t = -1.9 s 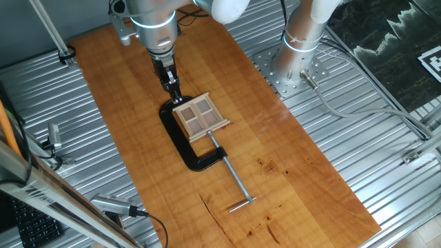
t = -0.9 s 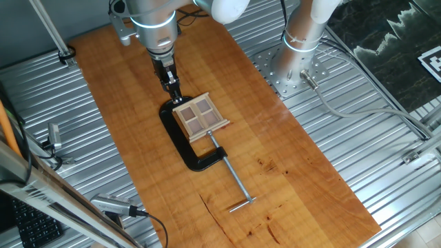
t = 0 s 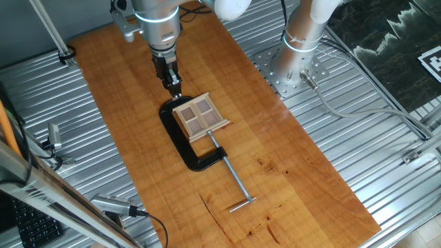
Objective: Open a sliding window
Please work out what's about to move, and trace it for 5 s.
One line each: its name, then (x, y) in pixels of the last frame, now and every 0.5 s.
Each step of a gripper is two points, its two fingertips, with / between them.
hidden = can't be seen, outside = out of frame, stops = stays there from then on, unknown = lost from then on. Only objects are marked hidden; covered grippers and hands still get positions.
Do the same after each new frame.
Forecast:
gripper: (175, 98)/(166, 85) (172, 96)/(169, 90) (171, 93)/(171, 93) (171, 92)/(171, 92) (171, 92)/(171, 92) (172, 91)/(172, 91) (172, 91)/(172, 91) (172, 91)/(172, 91) (172, 91)/(172, 91) (171, 91)/(171, 91) (164, 82)/(164, 82)

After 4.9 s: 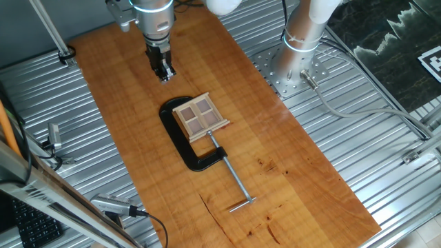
gripper: (164, 82)/(164, 82) (171, 87)/(171, 87) (177, 92)/(177, 92) (183, 97)/(183, 97) (189, 101)/(189, 101) (189, 105)/(189, 105) stops

